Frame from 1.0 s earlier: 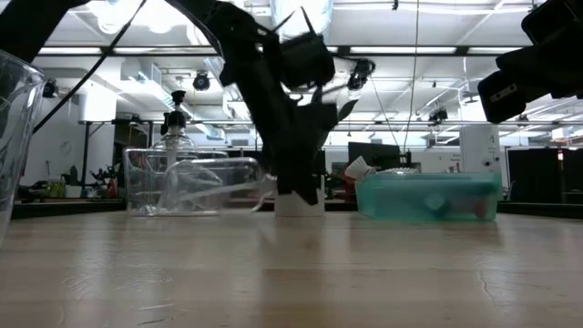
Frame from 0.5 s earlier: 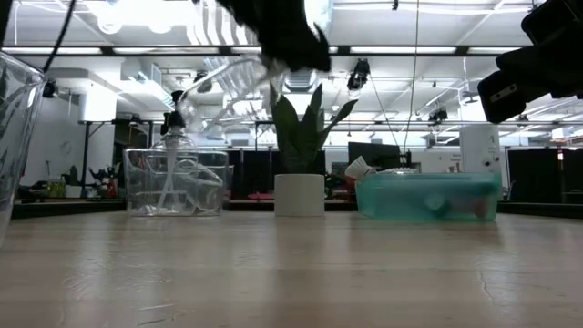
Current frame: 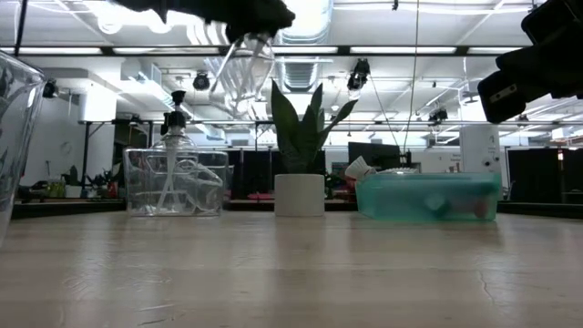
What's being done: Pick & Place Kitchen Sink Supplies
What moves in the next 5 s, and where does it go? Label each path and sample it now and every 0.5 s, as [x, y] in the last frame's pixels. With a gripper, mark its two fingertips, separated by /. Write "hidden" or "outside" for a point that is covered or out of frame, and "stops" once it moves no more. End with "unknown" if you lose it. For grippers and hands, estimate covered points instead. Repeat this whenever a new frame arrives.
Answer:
clear soap dispenser with black pump: [246, 69] [224, 105] [214, 131] [212, 137] [211, 139] [210, 149] [211, 146] [209, 160] stops
clear soap dispenser with black pump: [173, 155] [169, 155] [163, 154] stops
robot's left gripper: [289, 20]/[292, 15] [250, 58]/[255, 54] [235, 82]/[241, 78] [231, 97]/[238, 92] [230, 111]/[239, 106] [224, 102]/[236, 94] [214, 97]/[226, 89] [207, 117]/[220, 111] [202, 90]/[213, 83] [196, 74]/[204, 65] [196, 47]/[195, 45]

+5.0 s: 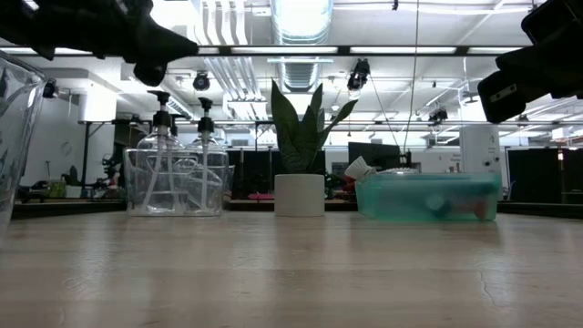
robot's left gripper: [196, 47]/[195, 45] [159, 57]/[159, 57] [131, 65]/[131, 65] [139, 84]/[139, 84] stops

